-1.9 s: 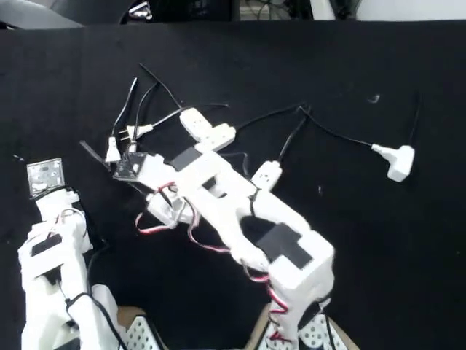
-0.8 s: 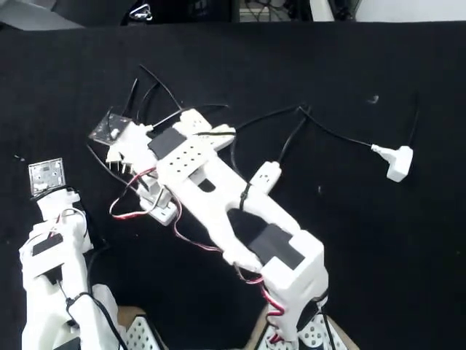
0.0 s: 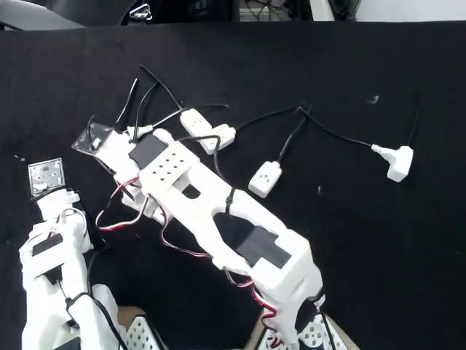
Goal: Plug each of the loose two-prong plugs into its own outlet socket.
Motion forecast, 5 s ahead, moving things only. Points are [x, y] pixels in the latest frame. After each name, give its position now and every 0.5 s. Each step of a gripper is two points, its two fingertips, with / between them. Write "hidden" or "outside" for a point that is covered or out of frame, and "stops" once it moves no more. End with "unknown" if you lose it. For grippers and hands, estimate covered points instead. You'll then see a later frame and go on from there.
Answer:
white outlet socket with black cord: [156, 206] [159, 207] [159, 207] [158, 207] [159, 207] [158, 207] [157, 207] [156, 207] [156, 207] [152, 213] [149, 215]
right gripper: [140, 200]/[153, 185] [143, 195]/[156, 181] [141, 195]/[154, 181] [140, 195]/[153, 181] [145, 198]/[157, 184] [144, 199]/[156, 185] [144, 201]/[156, 187] [145, 205]/[158, 191] [146, 206]/[159, 192] [142, 212]/[154, 197] [139, 215]/[152, 200]

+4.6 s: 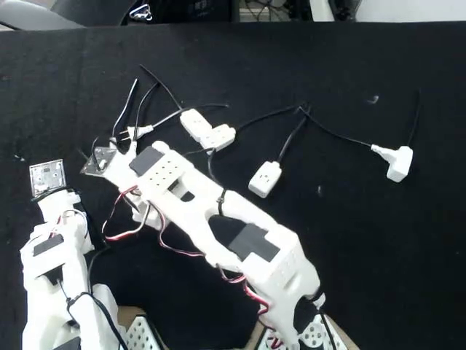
white outlet socket with black cord: [151, 214] [149, 216] [165, 202] hidden [435, 151] [453, 171] [459, 178] stops
white outlet socket with black cord: [266, 178] [266, 178] [266, 178] [266, 178] [266, 178] [266, 178] [266, 178] [266, 178] [268, 180] [266, 192] [255, 214]
right gripper: [141, 214]/[154, 198] [139, 216]/[151, 201] [156, 202]/[168, 187] [348, 149]/[366, 148] [430, 143]/[447, 149] [447, 148]/[462, 157] [399, 144]/[425, 150] [307, 162]/[336, 159] [262, 177]/[286, 177] [258, 188]/[277, 187] [247, 215]/[263, 205]

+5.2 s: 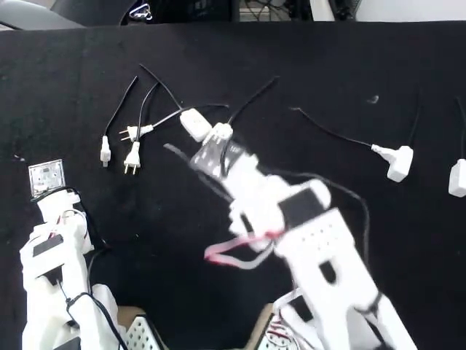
white outlet socket with black cord: [251, 221] [212, 257] [213, 248] [213, 247] [213, 247] [215, 239] [223, 208] [229, 183] [230, 179] [226, 185] [191, 218]
left gripper: [77, 230]/[83, 229] [77, 230]/[83, 229] [77, 230]/[83, 229] [88, 205]/[111, 209] [156, 230]/[176, 253] [184, 234]/[202, 257] [209, 204]/[222, 214] [200, 164]/[218, 171] [196, 163]/[211, 174] [192, 177]/[203, 192] [160, 213]/[166, 231]
right gripper: [243, 225]/[258, 211] [208, 262]/[217, 244] [211, 254]/[228, 230] [290, 215]/[314, 211] [309, 212]/[333, 212] stops

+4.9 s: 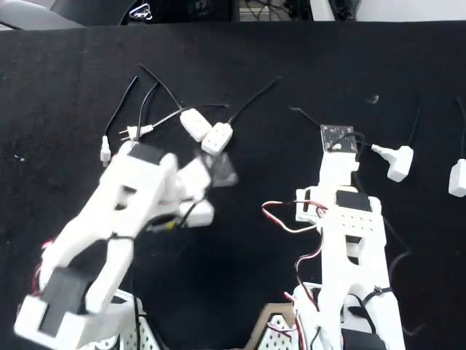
white outlet socket with black cord: [194, 214] [172, 243] [178, 237] [185, 230] [186, 228] [191, 235] [194, 242] stops
left gripper: [164, 209]/[170, 225] [137, 241]/[135, 271] [144, 226]/[149, 252] [150, 211]/[162, 233] [159, 207]/[174, 222] [174, 211]/[189, 223] [156, 211]/[172, 220] [97, 212]/[115, 215] [85, 226]/[102, 224] stops
right gripper: [309, 213]/[333, 213] [309, 213]/[333, 213] [309, 213]/[333, 213] [309, 213]/[333, 213] [309, 213]/[333, 213] [309, 213]/[333, 213] [308, 205]/[332, 203] [271, 177]/[296, 171] [190, 149]/[213, 141] [136, 147]/[161, 145] [125, 155]/[146, 152]

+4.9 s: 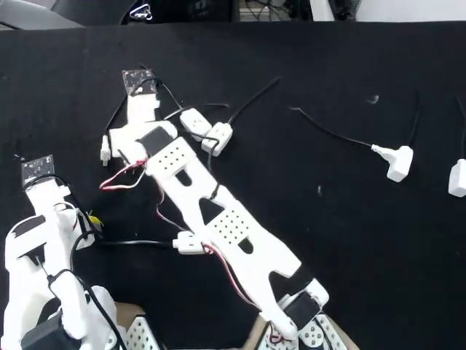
white two-prong plug with black cord: [133, 156] [137, 158] [164, 150] [200, 133] [231, 175] [263, 217] [274, 234] [271, 235] [265, 236] [259, 237] [254, 239]
white two-prong plug with black cord: [138, 132] [129, 133] stops
right gripper: [124, 154]/[149, 151] [134, 154]/[146, 151] [159, 144]/[171, 140] [194, 126]/[208, 122] [225, 168]/[238, 164] [256, 210]/[268, 206] [269, 230]/[277, 223] [269, 235]/[270, 223] [265, 238]/[263, 226] [261, 240]/[257, 230] [258, 243]/[252, 233]

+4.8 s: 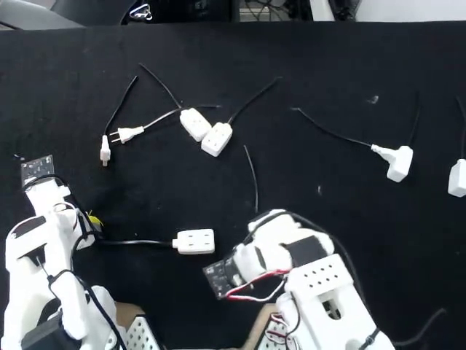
white two-prong plug with black cord: [255, 238] [252, 240] [250, 243] [249, 244] [249, 244] [250, 245] [260, 251] [266, 257] [258, 262] [250, 266] [247, 263]
right gripper: [258, 242]/[253, 232] [256, 244]/[251, 234] [254, 245]/[249, 235] [253, 246]/[248, 236] [253, 246]/[247, 236] [255, 247]/[249, 237] [265, 253]/[259, 243] [271, 259]/[265, 249] [264, 266]/[260, 254] [257, 270]/[254, 258] [253, 267]/[250, 256]

